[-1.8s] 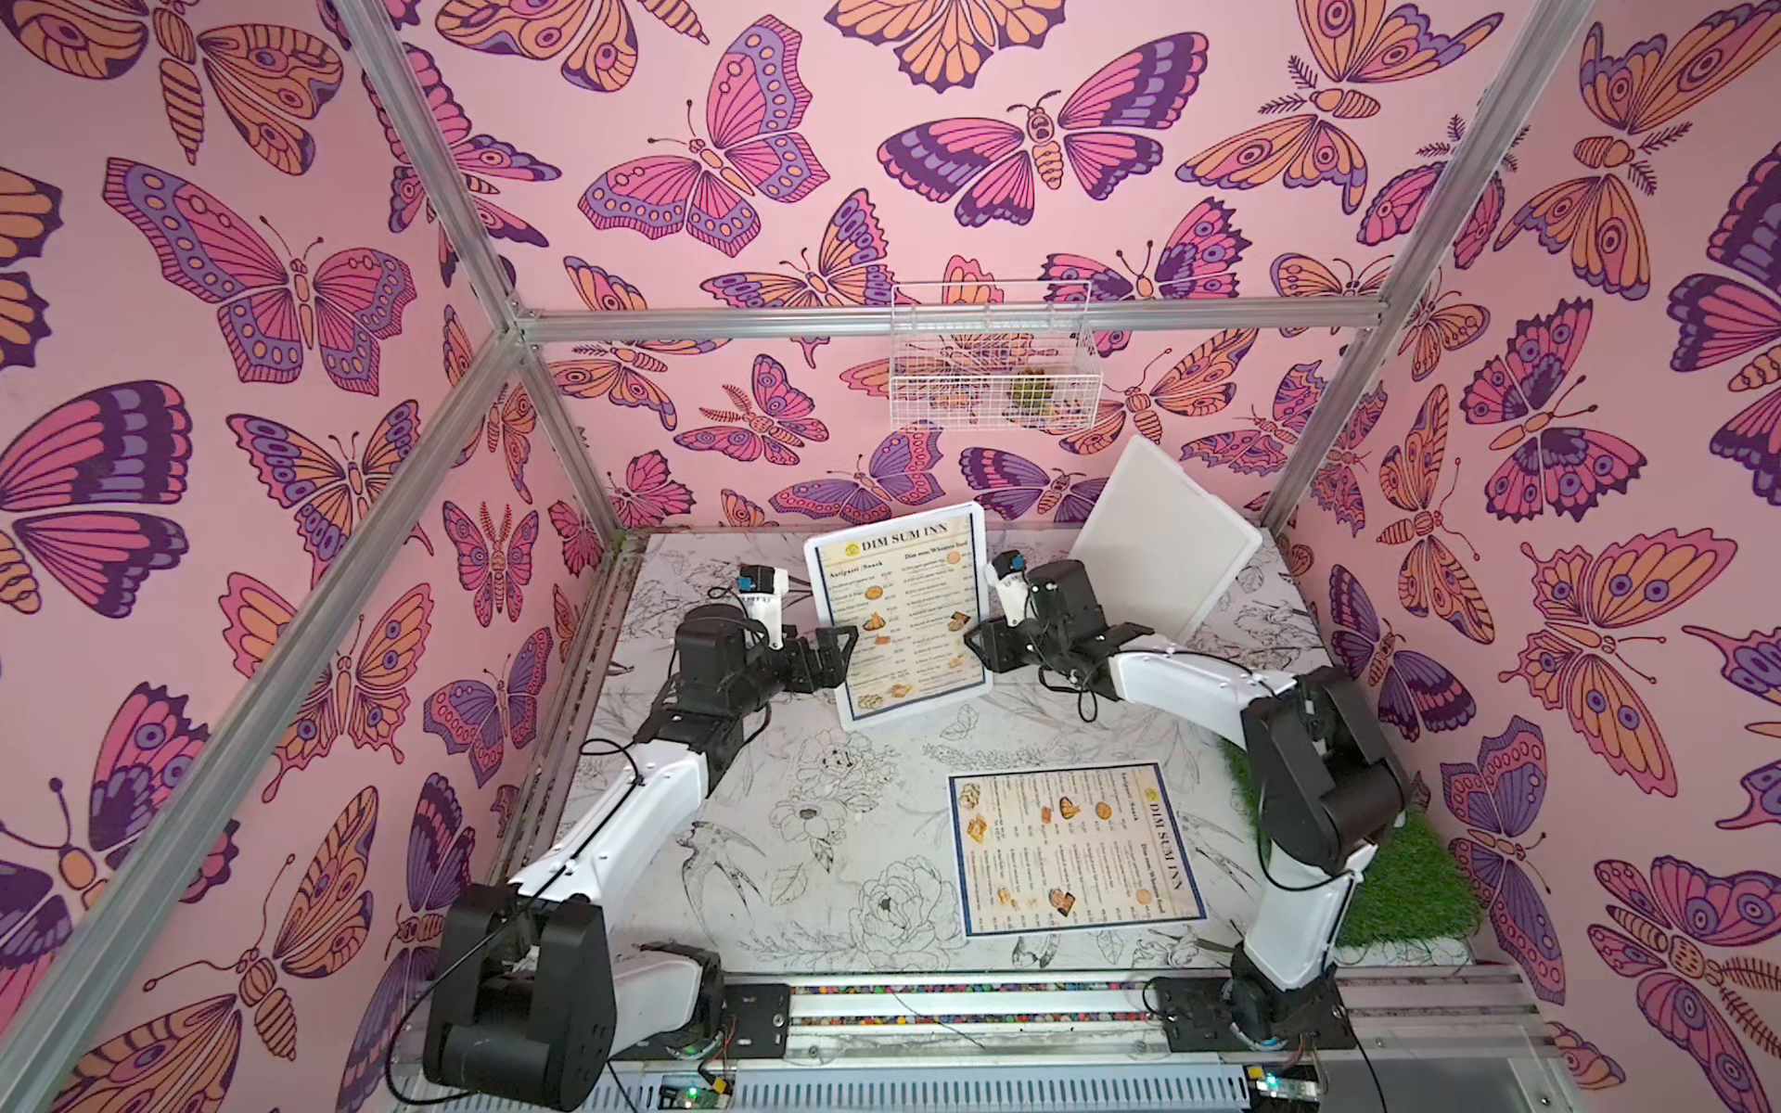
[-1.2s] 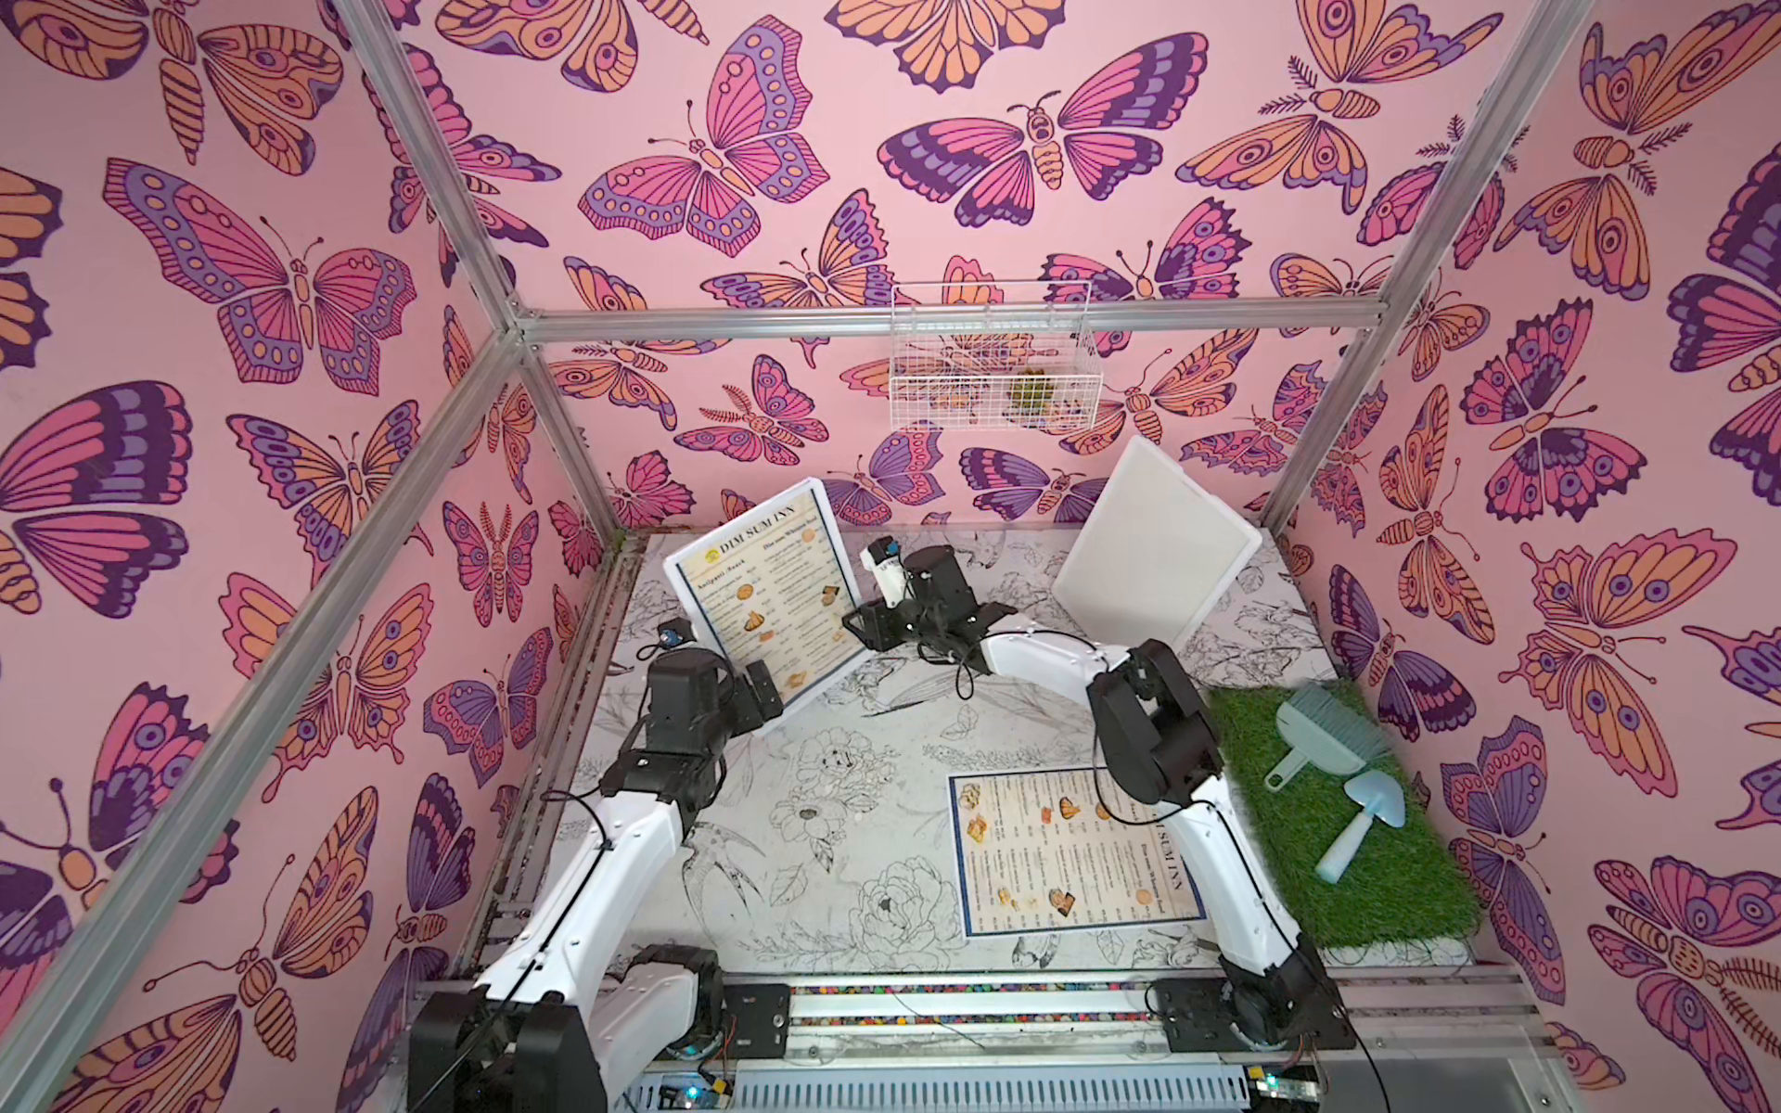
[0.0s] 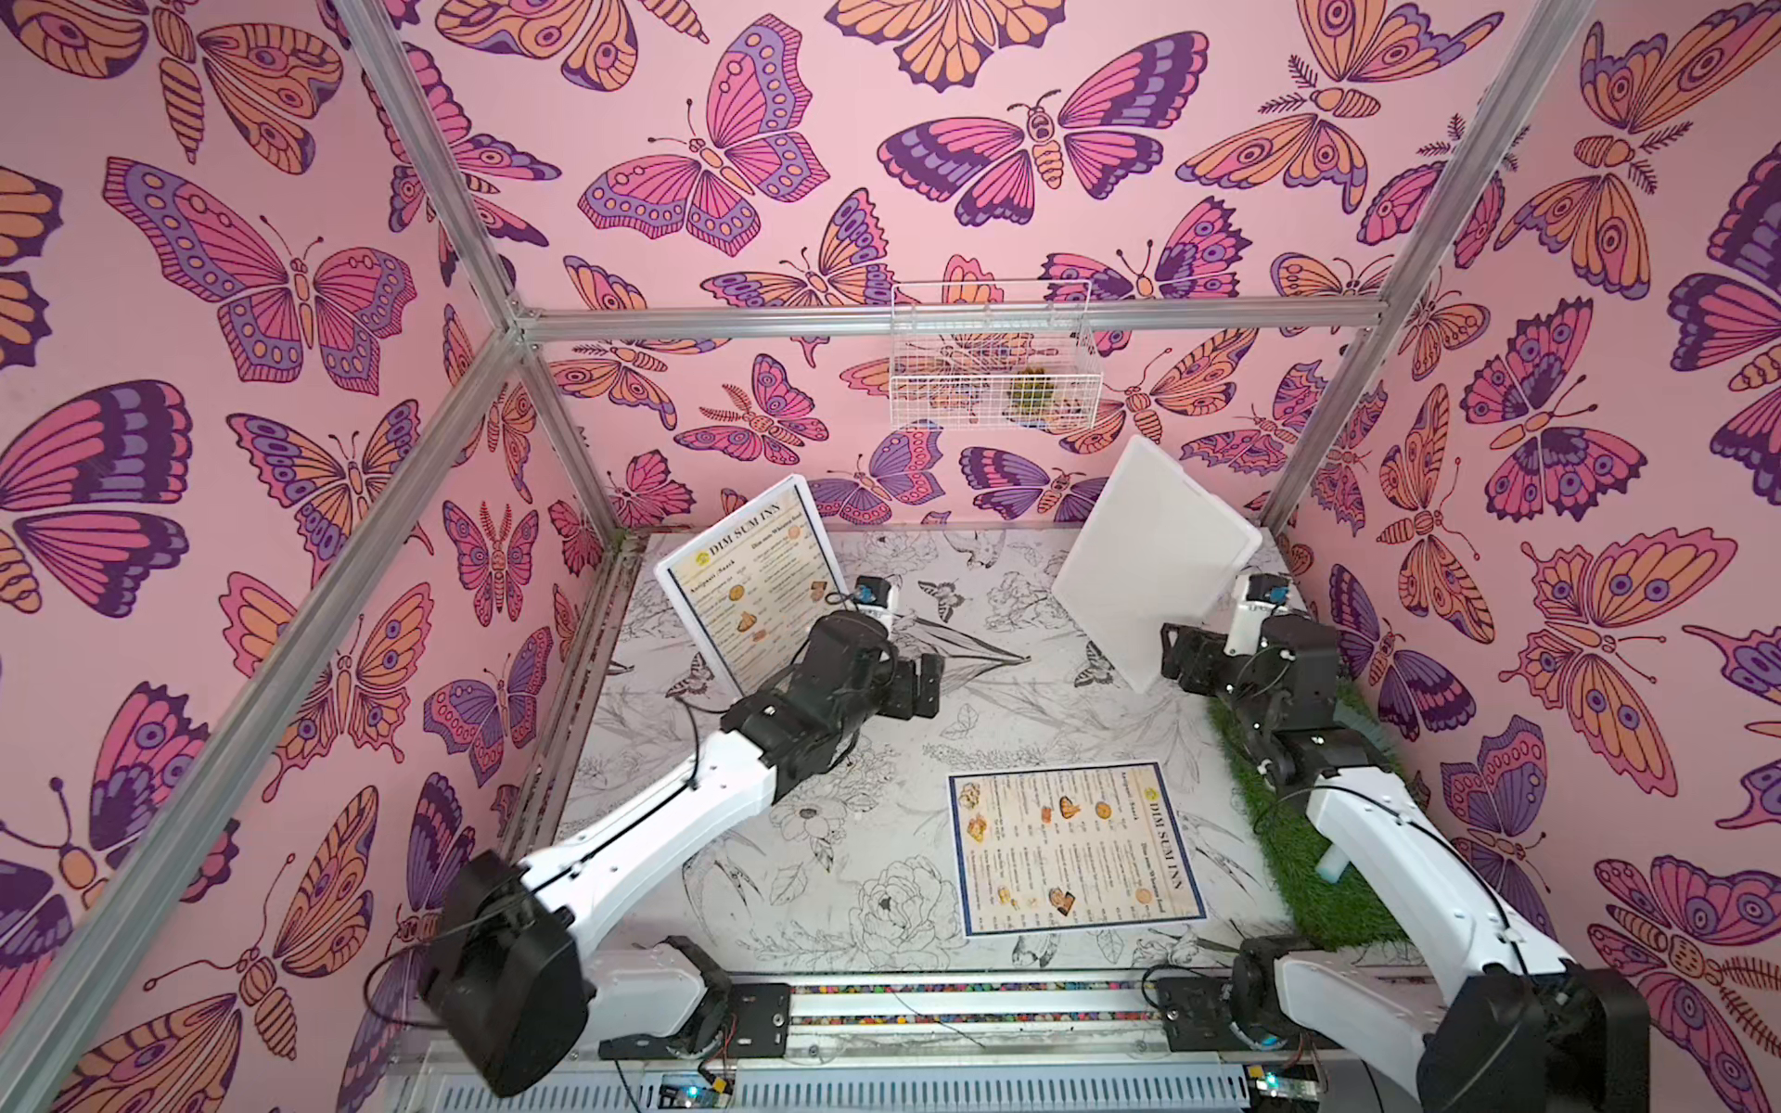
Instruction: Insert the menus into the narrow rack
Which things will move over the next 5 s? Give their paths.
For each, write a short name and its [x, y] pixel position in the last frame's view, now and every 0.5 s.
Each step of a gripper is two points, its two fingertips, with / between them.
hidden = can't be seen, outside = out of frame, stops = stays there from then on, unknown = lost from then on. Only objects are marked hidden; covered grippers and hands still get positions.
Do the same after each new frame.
blank white menu holder: [1158, 562] [1158, 562] [1157, 563] [1148, 567] [1089, 577] [1007, 608] [983, 641] stops
robot's left gripper: [871, 652]/[942, 663] [967, 618]/[1026, 636] [975, 621]/[1033, 640] [961, 622]/[1018, 640] [932, 619]/[991, 636] [880, 637]/[944, 653] [863, 657]/[928, 672] [860, 656]/[925, 671] [860, 658]/[926, 672] [844, 653]/[913, 666] [861, 702]/[930, 721]
robot's right gripper: [1164, 629]/[1221, 641] [1187, 612]/[1228, 626] [1171, 596]/[1189, 600] [1167, 596]/[1176, 597] [1131, 597]/[1137, 595] [1048, 622]/[1049, 617] [1029, 647]/[1024, 640] [1033, 640]/[1022, 623] [1042, 629]/[1024, 597] [1055, 615]/[1067, 587] [1119, 591]/[1176, 591]

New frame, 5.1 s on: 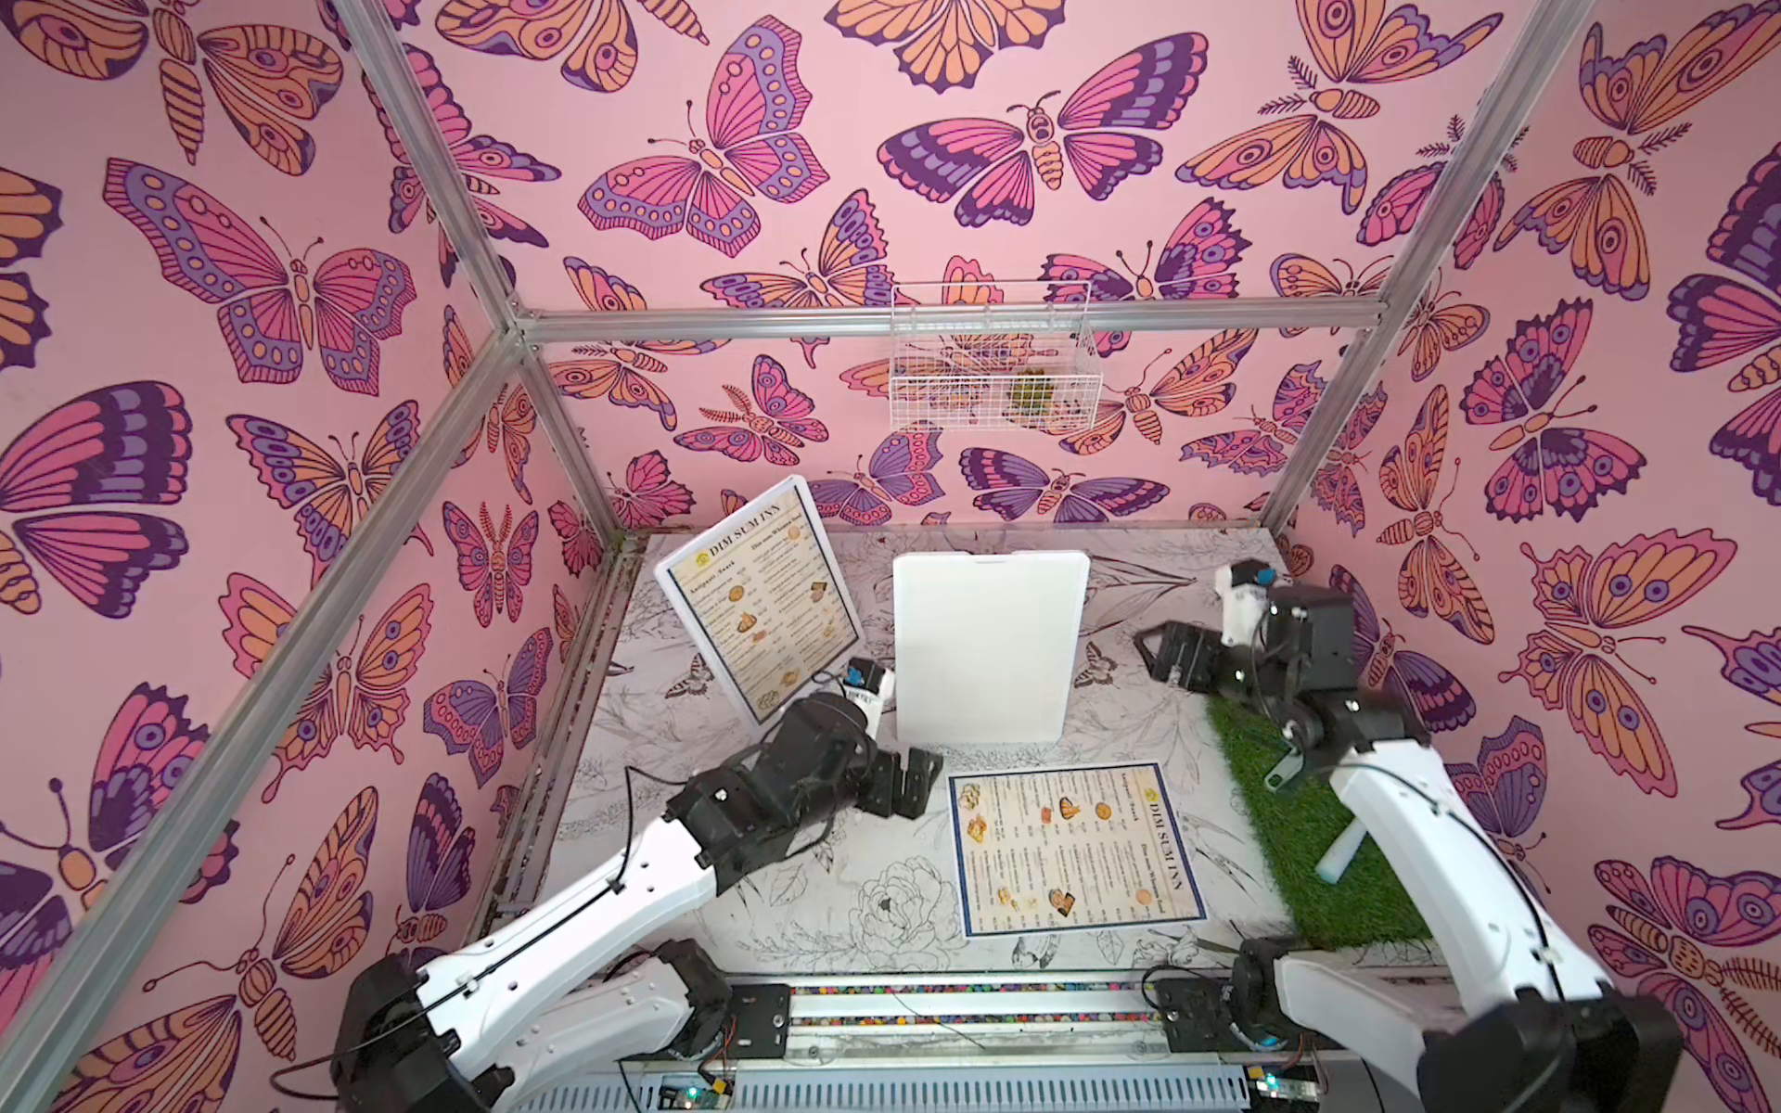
blue-bordered paper menu: [1071, 849] [1071, 849] [1071, 849] [1071, 849] [1044, 851] [1010, 857] [1010, 857] [1006, 846] [1011, 832] stops
robot's left gripper: [870, 739]/[938, 758] [900, 827]/[969, 836] [909, 837]/[979, 837] [909, 840]/[977, 838] [883, 850]/[949, 840] [858, 865]/[918, 849] [889, 862]/[946, 849] [907, 854]/[960, 840] [926, 847]/[975, 833] [919, 845]/[969, 831] [894, 769]/[956, 772]
robot's right gripper: [1139, 636]/[1200, 650] [1163, 776]/[1227, 819] [1156, 814]/[1214, 863] [1146, 798]/[1204, 842] [1124, 794]/[1178, 833] [1073, 816]/[1129, 847] [1068, 829]/[1122, 854] [1047, 835]/[1092, 858] [1026, 834]/[1065, 850] [1029, 841]/[1058, 852] [1025, 831]/[1046, 836]

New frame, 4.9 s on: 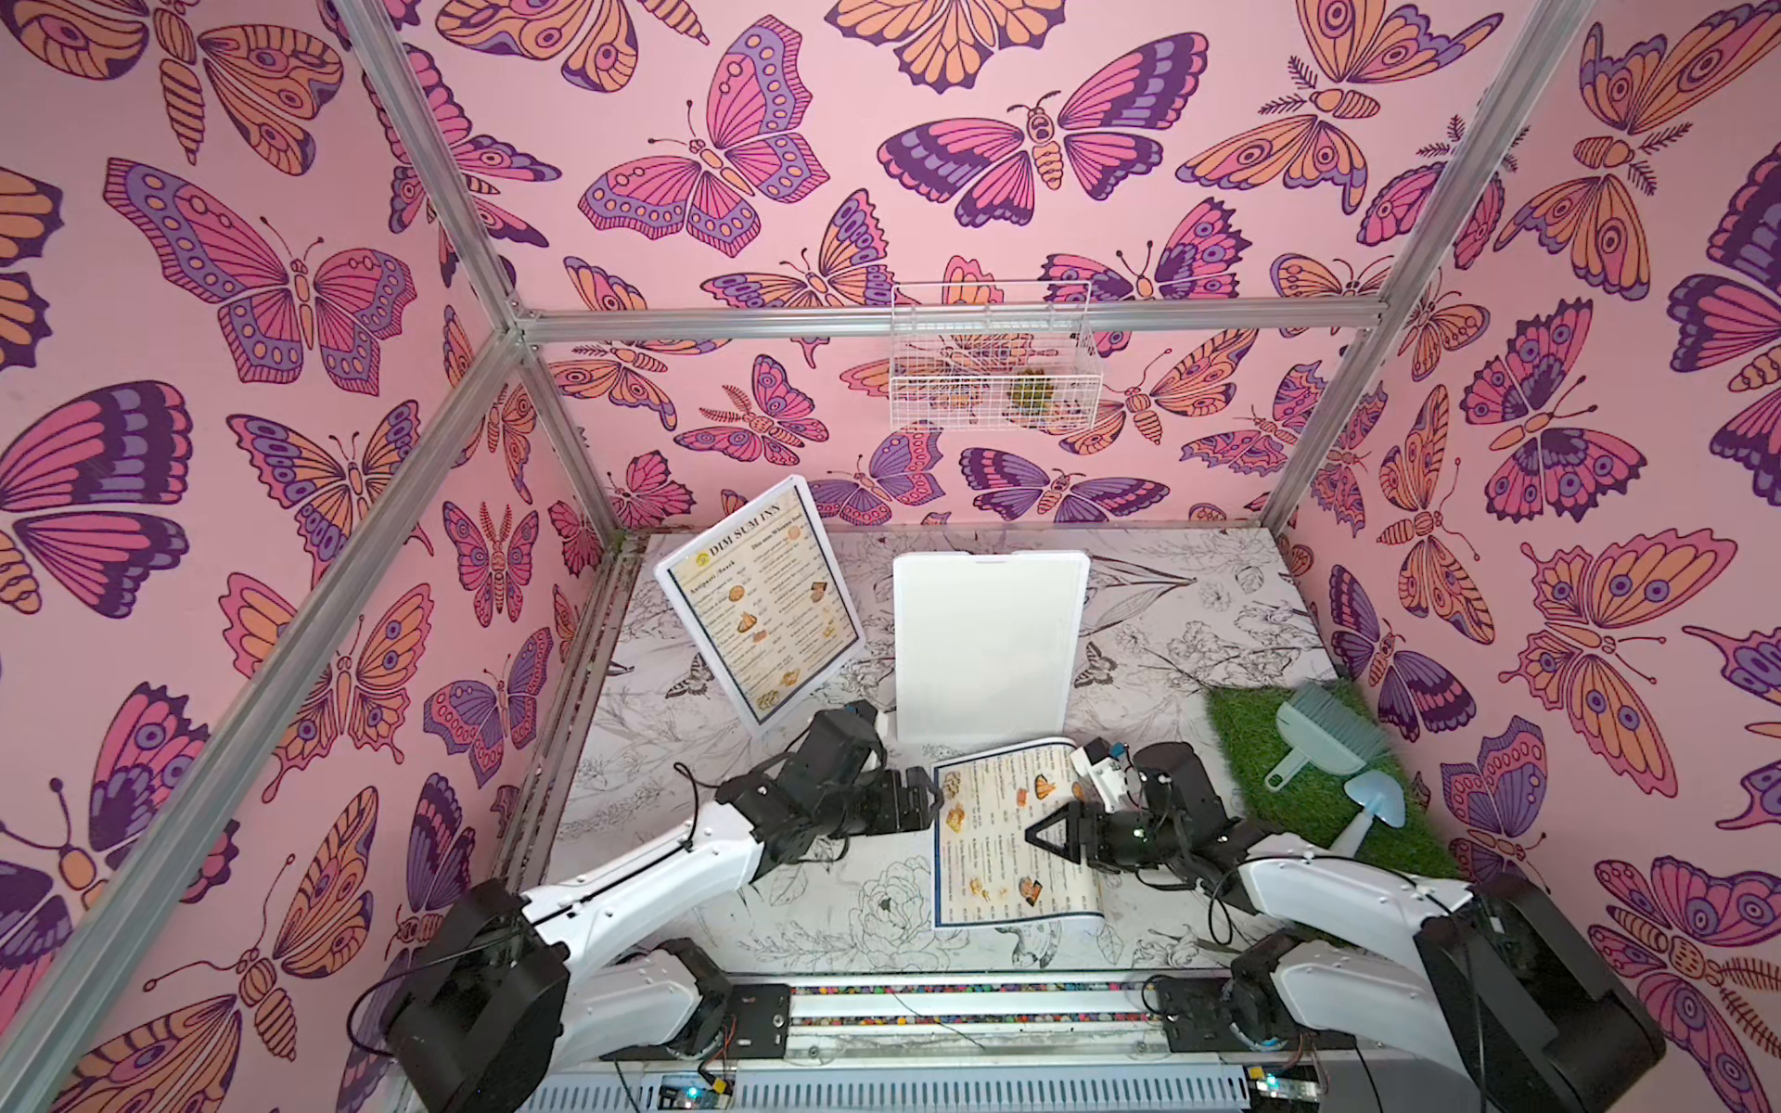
robot's left gripper: [883, 805]/[941, 798] [905, 732]/[967, 763] [943, 695]/[979, 759] [978, 703]/[997, 760] [993, 719]/[1007, 764] [1004, 739]/[1012, 767] [1000, 746]/[1007, 771] [999, 746]/[1005, 769] [1002, 756]/[1008, 777] stops
robot's right gripper: [1028, 837]/[1051, 844] [1020, 814]/[1037, 816] [1014, 821]/[1027, 813] [1003, 831]/[1014, 817] [1002, 835]/[1012, 820] [1003, 836]/[1013, 822] [1004, 836]/[1014, 821] [1005, 835]/[1017, 821] [1005, 836]/[1017, 822] [1006, 838]/[1017, 824] [1006, 831]/[1027, 808]

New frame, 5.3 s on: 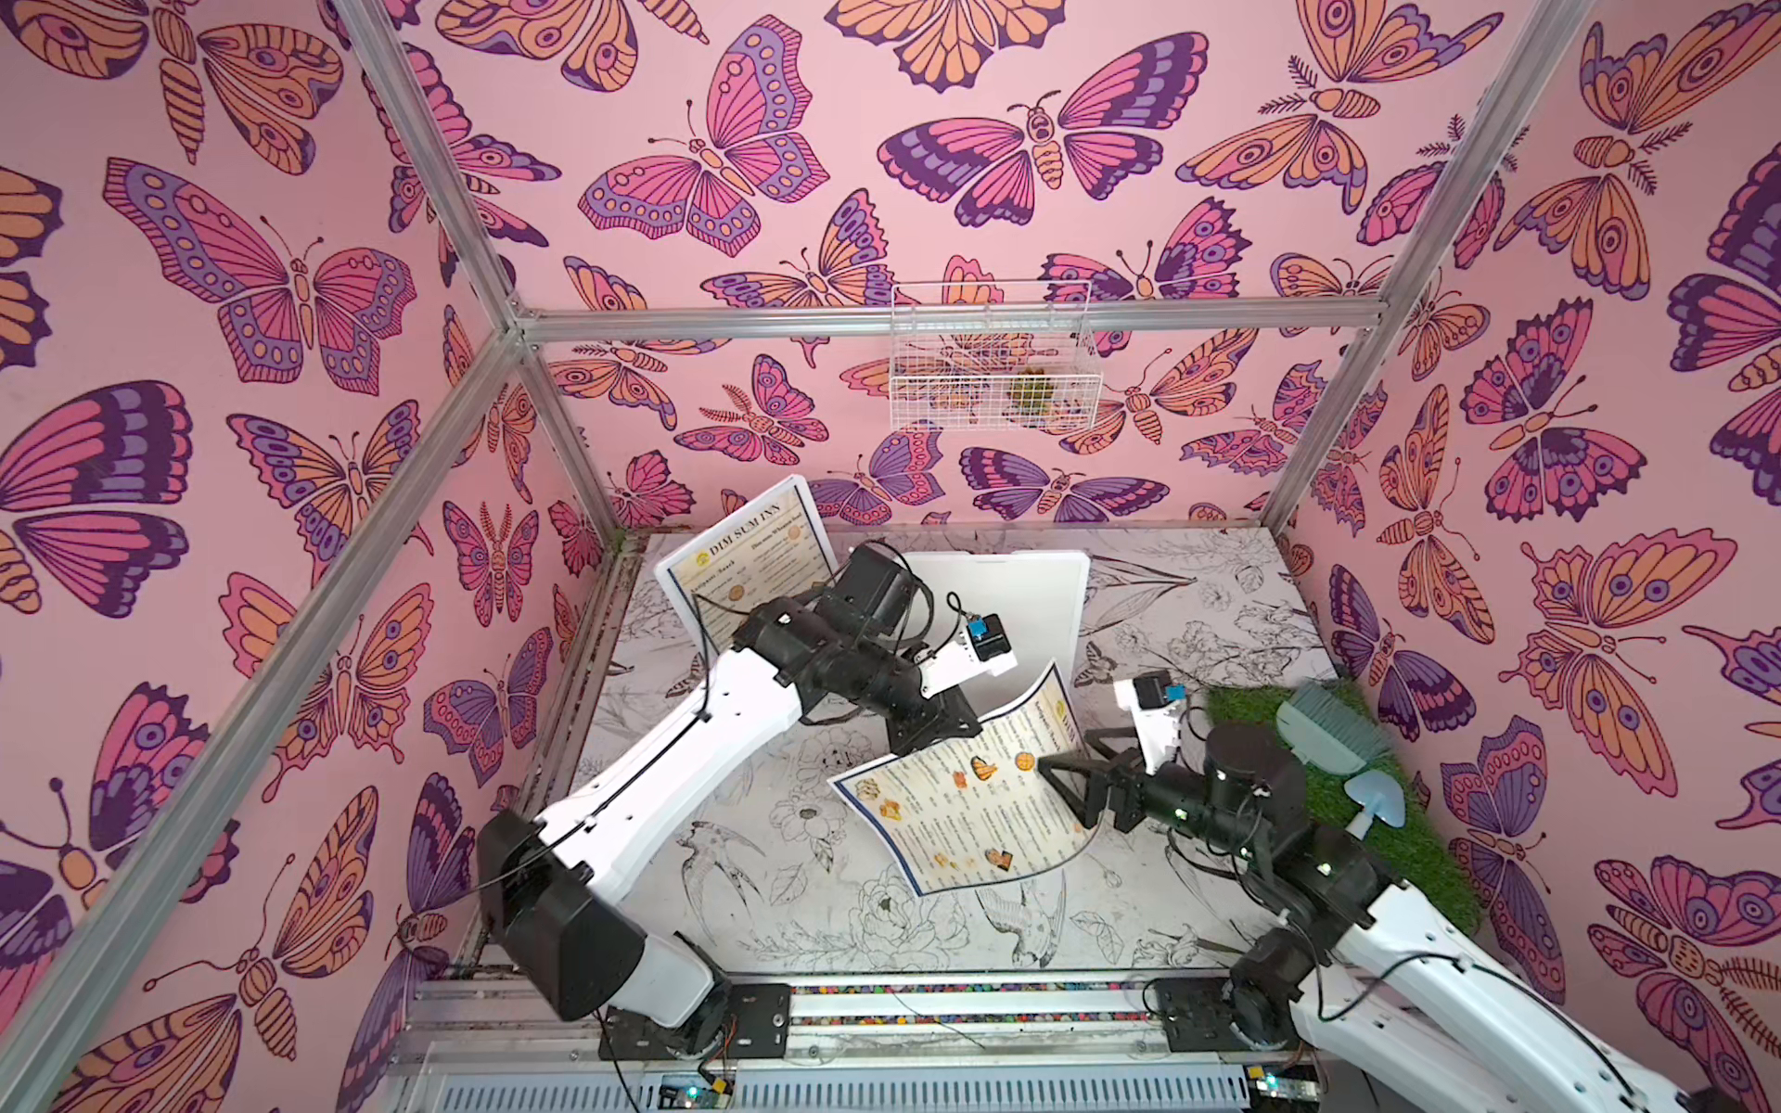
blue-bordered paper menu: [974, 793] [938, 682] [960, 602] [988, 543] [997, 534] [1015, 551] [1032, 593] [1035, 611] [1035, 602] [1007, 556] [993, 496]
robot's left gripper: [979, 732]/[980, 733] [943, 663]/[944, 664] [889, 586]/[891, 587] [876, 556]/[878, 558] [868, 549]/[870, 551] [861, 555]/[862, 557] [905, 613]/[928, 645] [934, 643]/[947, 665] [950, 661]/[951, 663] [939, 597]/[941, 598] [922, 515]/[923, 516]
robot's right gripper: [1040, 764]/[1085, 737] [1081, 715]/[1143, 696] [1039, 655]/[1083, 623] [1028, 597]/[1053, 546] [1060, 577]/[1064, 531] [1073, 563]/[1073, 560] [1127, 610]/[1127, 607] [1134, 636]/[1134, 633] [1136, 630]/[1136, 628] [1086, 612]/[1110, 568] [1075, 526]/[1087, 506]

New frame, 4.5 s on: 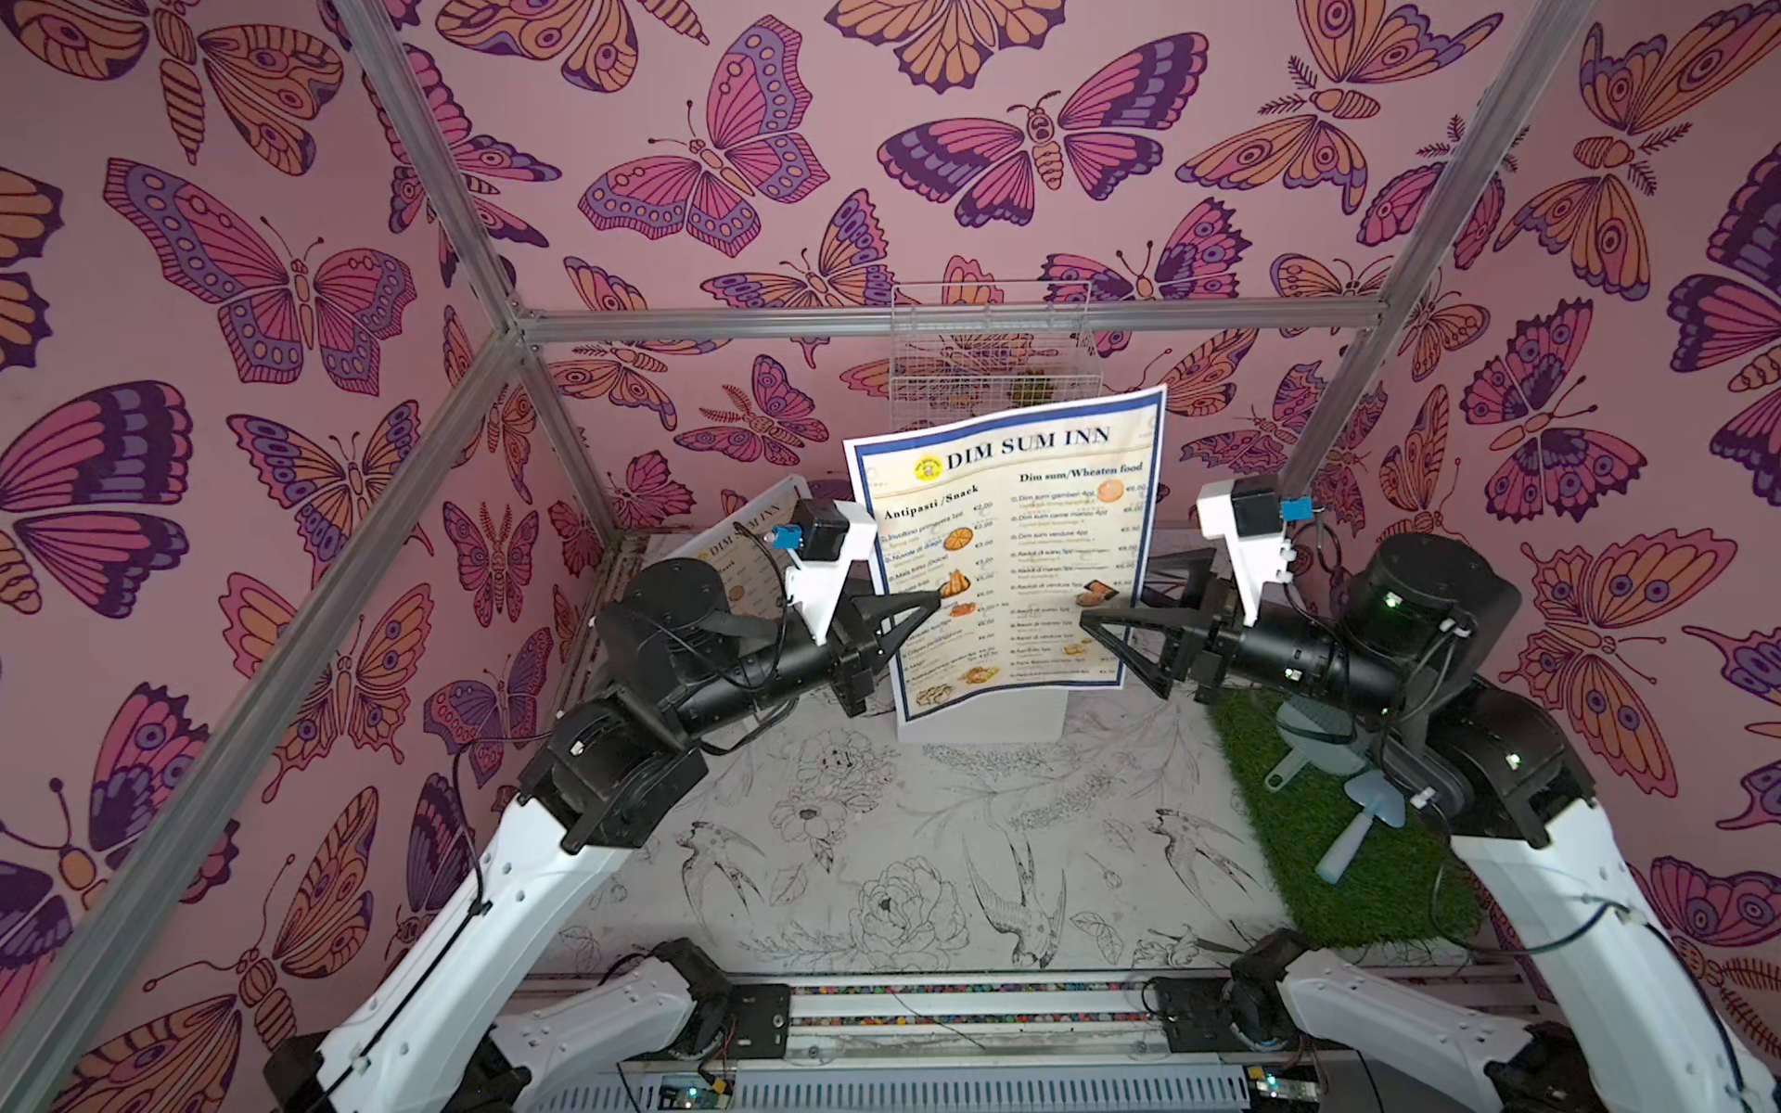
blue-bordered paper menu: [1007, 556] [993, 496] [979, 435] [992, 403] [1004, 378] [1012, 359] [1021, 363] [1027, 375] [1029, 370] [1023, 387] [1017, 388]
robot's left gripper: [939, 597]/[941, 598] [922, 515]/[923, 516] [930, 471]/[930, 472] [950, 435]/[951, 436] [962, 412]/[962, 412] [972, 398]/[973, 398] [979, 400]/[979, 401] [985, 406]/[986, 406] [989, 406]/[990, 406] [989, 419]/[989, 419] [985, 420]/[986, 420]
robot's right gripper: [1086, 613]/[1110, 568] [1075, 526]/[1087, 506] [1057, 500]/[1060, 489] [1067, 480]/[1068, 468] [1079, 457]/[1081, 448] [1097, 449]/[1099, 443] stops

